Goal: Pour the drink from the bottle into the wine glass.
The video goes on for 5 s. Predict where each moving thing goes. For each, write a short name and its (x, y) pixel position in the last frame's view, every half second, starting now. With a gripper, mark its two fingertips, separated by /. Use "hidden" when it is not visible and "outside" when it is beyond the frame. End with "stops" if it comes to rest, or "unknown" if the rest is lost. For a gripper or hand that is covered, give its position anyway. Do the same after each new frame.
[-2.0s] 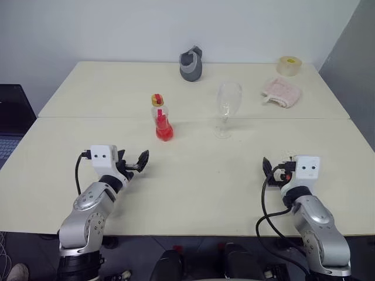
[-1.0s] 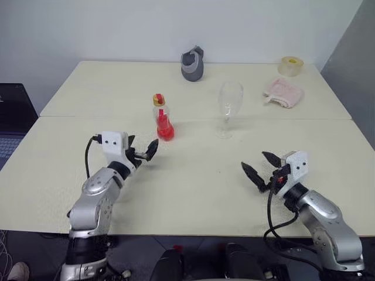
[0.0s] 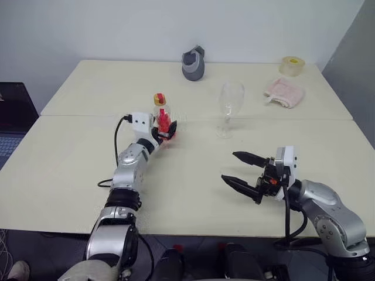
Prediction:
plastic bottle with red drink: (162, 118) (167, 118) (175, 126) (201, 139) (208, 144) (203, 151) (194, 166) (185, 150) (188, 147) (189, 149) (189, 150)
yellow bottle cap with red tape: (158, 100) (163, 100) (170, 106) (202, 118) (211, 122) (206, 128) (195, 142) (182, 126) (186, 122) (187, 125) (188, 127)
left gripper: (156, 117)/(176, 121) (160, 113)/(178, 115) (171, 118)/(183, 122) (201, 132)/(211, 141) (210, 136)/(220, 145) (207, 142)/(217, 151) (202, 156)/(211, 168) (188, 140)/(199, 149) (193, 137)/(203, 146) (194, 139)/(204, 148) (196, 141)/(205, 150)
right gripper: (221, 176)/(233, 153) (222, 173)/(234, 151) (210, 156)/(224, 136) (190, 128)/(208, 111) (193, 118)/(203, 110) (187, 125)/(194, 117) (178, 152)/(175, 135) (184, 133)/(193, 109) (178, 127)/(187, 108) (175, 126)/(181, 111) (173, 124)/(175, 114)

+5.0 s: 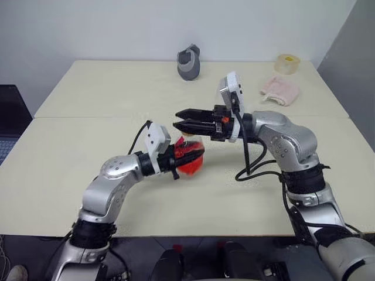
plastic bottle with red drink: (189, 150) (187, 151) (187, 143) (187, 135) (189, 133) (186, 136) (186, 136) (187, 136) (185, 138) (186, 135) (186, 135)
yellow bottle cap with red tape: (188, 127) (186, 126) (186, 118) (186, 111) (188, 108) (186, 111) (185, 111) (186, 110) (184, 112) (185, 109) (185, 109)
left gripper: (196, 141)/(205, 150) (193, 141)/(202, 151) (193, 134)/(202, 143) (192, 127)/(202, 135) (194, 126)/(204, 134) (190, 127)/(200, 136) (190, 128)/(200, 136) (191, 128)/(201, 136) (189, 129)/(199, 138) (190, 127)/(200, 136) (190, 127)/(200, 136)
right gripper: (173, 124)/(175, 114) (171, 124)/(176, 111) (172, 114)/(183, 99) (173, 105)/(189, 87) (173, 111)/(187, 93) (186, 107)/(200, 90) (196, 111)/(210, 93) (178, 114)/(192, 94) (200, 115)/(213, 97) (180, 118)/(192, 97) (173, 115)/(187, 95)

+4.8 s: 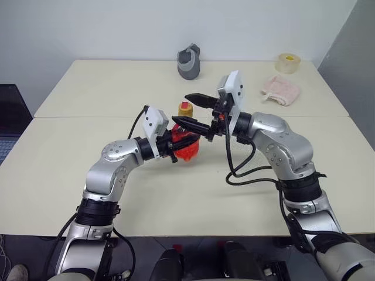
right gripper: (172, 118)/(185, 97) (176, 112)/(189, 93) (195, 113)/(209, 95) (185, 115)/(197, 95) (180, 111)/(187, 98) (178, 108)/(183, 100) (180, 102)/(185, 97) (181, 105)/(185, 97) (180, 108)/(187, 93) (180, 111)/(193, 88) (196, 113)/(210, 92)

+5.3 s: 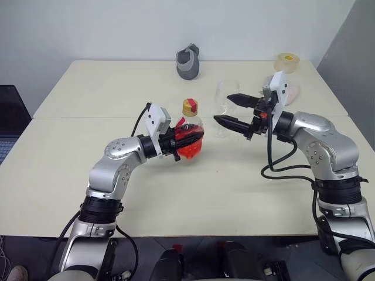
plastic bottle with red drink: (189, 132) (191, 131) (190, 133) (190, 132) (193, 137) (191, 141) (187, 142) (187, 144) (187, 142) (162, 131) (118, 115)
yellow bottle cap with red tape: (190, 106) (191, 105) (190, 107) (190, 105) (193, 105) (207, 115) (229, 130) (248, 146) (254, 155) (254, 155) hidden
left gripper: (194, 125)/(204, 133) (195, 124)/(206, 132) (195, 126)/(204, 135) (195, 125)/(205, 133) (199, 129)/(208, 138) (198, 133)/(207, 142) (193, 133)/(202, 142) (193, 135)/(203, 144) (192, 133)/(202, 142) (164, 122)/(175, 128) (112, 107)/(127, 108)
right gripper: (213, 117)/(227, 97) (180, 112)/(193, 91) (183, 106)/(189, 97) (184, 104)/(188, 95) (187, 108)/(189, 96) (202, 118)/(204, 106) (223, 131)/(228, 123) (240, 145)/(251, 140) (241, 155)/(257, 149) (222, 156)/(239, 137) (194, 155)/(206, 131)

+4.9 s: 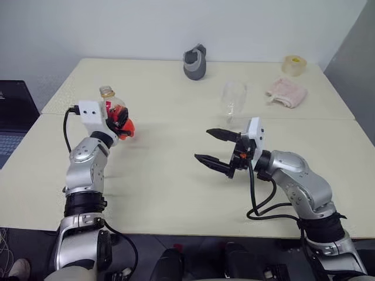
plastic bottle with red drink: (117, 114) (122, 118) (124, 123) stops
clear wine glass: (227, 109) (227, 109) (227, 109) (227, 109) (227, 109) (227, 109) (226, 108) (221, 107) (197, 103) (182, 127) (183, 127)
left gripper: (111, 106)/(127, 108) (114, 110)/(131, 111) (114, 114)/(138, 114) (114, 130)/(140, 132) (143, 153)/(165, 164) (152, 157)/(171, 171) (153, 154)/(172, 169) (150, 155)/(169, 170) (131, 173)/(153, 183) (114, 179)/(139, 187) (115, 172)/(139, 180)
right gripper: (195, 155)/(206, 131) (192, 156)/(203, 132) (193, 155)/(205, 131) (196, 158)/(208, 135) (216, 146)/(233, 134) (218, 133)/(236, 125) (215, 125)/(231, 119) (211, 120)/(221, 116) (189, 117)/(196, 114) (179, 139)/(186, 136) (183, 149)/(195, 135)

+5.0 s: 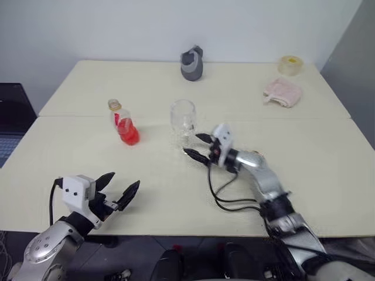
plastic bottle with red drink: (122, 123) (122, 123) (122, 123) (122, 123) (122, 123) (123, 121) (125, 117) (140, 95) (151, 88) stops
left gripper: (115, 172)/(139, 180) (107, 157)/(132, 161) (108, 142)/(133, 145) (112, 132)/(136, 135) (115, 122)/(139, 124) (116, 114)/(137, 117) (118, 108)/(135, 111) (140, 87)/(151, 94) (153, 82)/(163, 92) (154, 78)/(161, 92) (157, 74)/(161, 91)
right gripper: (183, 149)/(195, 135) (196, 166)/(208, 147) (194, 161)/(207, 140) (196, 159)/(209, 139) (199, 158)/(212, 137) (199, 157)/(212, 136) (199, 154)/(213, 134) (200, 137)/(216, 120) (198, 123)/(215, 108) (194, 123)/(211, 105) (192, 124)/(209, 105)

